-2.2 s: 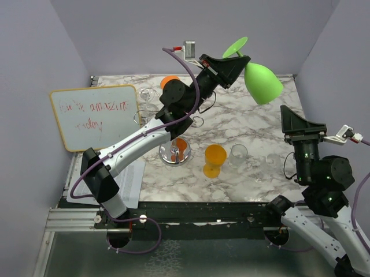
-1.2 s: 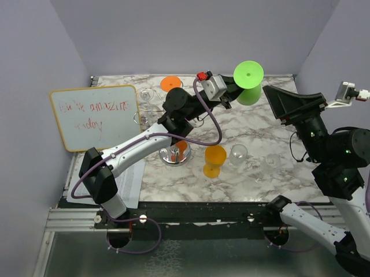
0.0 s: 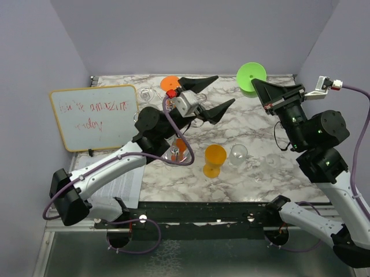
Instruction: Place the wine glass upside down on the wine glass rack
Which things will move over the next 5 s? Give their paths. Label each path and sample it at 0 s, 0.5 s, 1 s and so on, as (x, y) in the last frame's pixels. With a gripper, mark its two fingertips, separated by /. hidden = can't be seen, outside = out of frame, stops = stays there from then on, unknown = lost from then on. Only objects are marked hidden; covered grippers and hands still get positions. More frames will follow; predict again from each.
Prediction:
green wine glass: (251, 80) (220, 79) (196, 84) (188, 91) (189, 98) (190, 104) (202, 103) (207, 108) (206, 111) (204, 112) (201, 112)
robot's left gripper: (219, 77)/(234, 97) (157, 83)/(180, 96) (136, 102)/(161, 111) (127, 102)/(153, 108) (119, 104)/(145, 107) (119, 104)/(144, 106) (121, 104)/(146, 106) (122, 104)/(148, 106) (122, 104)/(148, 106) (123, 104)/(148, 107) (126, 104)/(152, 110)
robot's right gripper: (254, 80)/(254, 80) (218, 80)/(218, 80) (193, 80)/(193, 80) (188, 85)/(188, 85) (187, 92)/(187, 92) (191, 97)/(191, 97) (201, 96)/(201, 96) (202, 94)/(204, 96) (202, 90)/(209, 95) (217, 96)/(225, 100) (222, 115)/(233, 116)

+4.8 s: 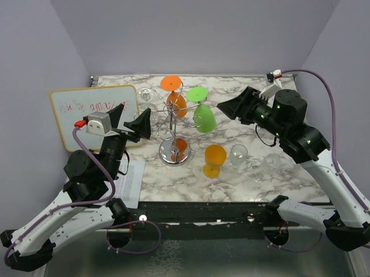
yellow wine glass: (214, 160) (214, 160) (213, 159) (216, 152) (241, 121) (265, 100) (256, 92) (241, 103) (238, 103) (230, 107) (228, 99)
robot's left gripper: (125, 104)/(150, 108) (130, 110)/(156, 120) (126, 111)/(152, 122) (134, 108)/(157, 118) (153, 97)/(172, 104) (190, 91)/(204, 95) (222, 86)/(228, 88) (225, 84)/(227, 82) (221, 79)/(221, 79) (216, 85)/(216, 85) (225, 86)/(225, 86)
robot's right gripper: (219, 105)/(229, 108) (226, 137)/(236, 135) (222, 153)/(228, 152) (226, 149)/(226, 149) (257, 121)/(257, 121) (280, 107)/(280, 107) (268, 98)/(268, 98) (253, 104)/(253, 104) (247, 108)/(247, 108) (243, 123)/(248, 116) (256, 130)/(260, 116)

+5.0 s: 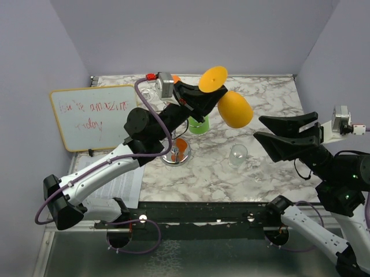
yellow wine glass: (228, 99) (234, 103) (239, 105) (240, 103) (253, 102) (265, 102) (261, 104) (254, 104) (243, 94) (176, 46) (155, 75)
robot's left gripper: (224, 86)/(225, 86) (238, 98)/(238, 98) (244, 102)/(245, 103) (243, 94)/(247, 108) (239, 95)/(248, 121) (251, 99)/(255, 111) (252, 112)/(253, 114) (250, 110)/(250, 111) (240, 100)/(240, 100) (180, 50)/(180, 50) (124, 65)/(124, 65)
robot's right gripper: (256, 130)/(260, 116) (245, 107)/(244, 98) (250, 97)/(251, 95) (249, 97)/(249, 97) (266, 100)/(266, 100) (272, 106)/(272, 106) (266, 110)/(266, 110) (263, 112)/(263, 112) (260, 118)/(267, 108) (265, 122)/(272, 111) (264, 119)/(272, 110)

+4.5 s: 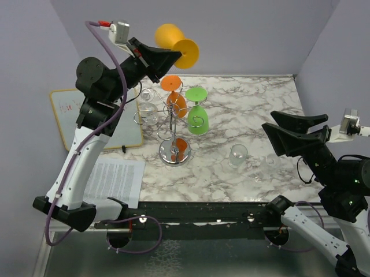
yellow wine glass: (176, 46) (155, 75) (133, 104) (120, 128) (140, 135) (148, 132) (149, 126) (142, 120) (137, 123) (139, 128) (144, 127)
robot's left gripper: (179, 50)/(179, 50) (124, 65)/(124, 65) (102, 99)/(103, 99) (120, 116)/(120, 116) (138, 120)/(138, 120) (147, 119)/(147, 119) (148, 115)/(148, 114) (140, 108)/(140, 108) (135, 111)/(135, 111) (138, 118)/(138, 117) (143, 127)/(146, 120)
robot's right gripper: (265, 122)/(272, 111) (264, 119)/(272, 110) (264, 116)/(273, 109) (249, 109)/(260, 108) (240, 110)/(251, 111) (242, 110)/(254, 113) (247, 111)/(258, 115) (247, 111)/(258, 115) (247, 112)/(258, 116) (244, 113)/(255, 116) (242, 114)/(253, 118)

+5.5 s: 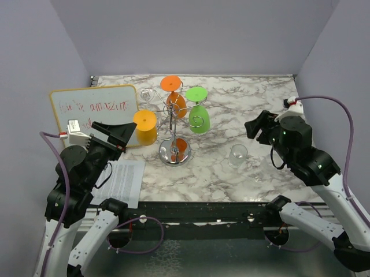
clear wine glass: (269, 166) (269, 166) (269, 166) (269, 166) (268, 164) (266, 162) (276, 122) (282, 99) (280, 92) (279, 90) (277, 90)
robot's left gripper: (127, 136)/(135, 123) (114, 121)/(132, 116) (112, 113)/(133, 110) (112, 110)/(133, 108) (114, 109)/(135, 108) (119, 107)/(140, 106) (137, 98)/(153, 96) (157, 78)/(167, 75) (204, 70)/(212, 65) (238, 78)/(247, 73) (250, 67)/(255, 60)
robot's right gripper: (247, 123)/(261, 126) (239, 140)/(251, 141) (265, 144)/(279, 148) (264, 157)/(275, 162) (259, 155)/(266, 157) (265, 154)/(265, 154) (280, 119)/(280, 119) (289, 104)/(290, 104) stops

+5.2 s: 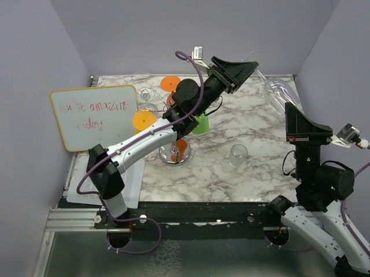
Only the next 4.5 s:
clear wine glass: (276, 89) (270, 89) (265, 88) (256, 94) (248, 105) (246, 120) (244, 131) (242, 133) (240, 134) (238, 135)
robot's left gripper: (252, 66)/(255, 61) (251, 63)/(253, 58) (254, 59)/(254, 59) (255, 64)/(256, 64) (257, 82)/(257, 82) (260, 99)/(261, 100) (259, 113)/(259, 113) (257, 113)/(257, 114) (254, 114)/(255, 115) (255, 120)/(255, 121)
robot's right gripper: (288, 102)/(288, 102) (280, 102)/(280, 102) (277, 106)/(277, 106) (275, 118)/(280, 121) (269, 118)/(282, 122) (261, 122)/(271, 116) (253, 120)/(258, 115) (248, 123)/(253, 117) (244, 125)/(248, 121) (238, 125)/(239, 124)

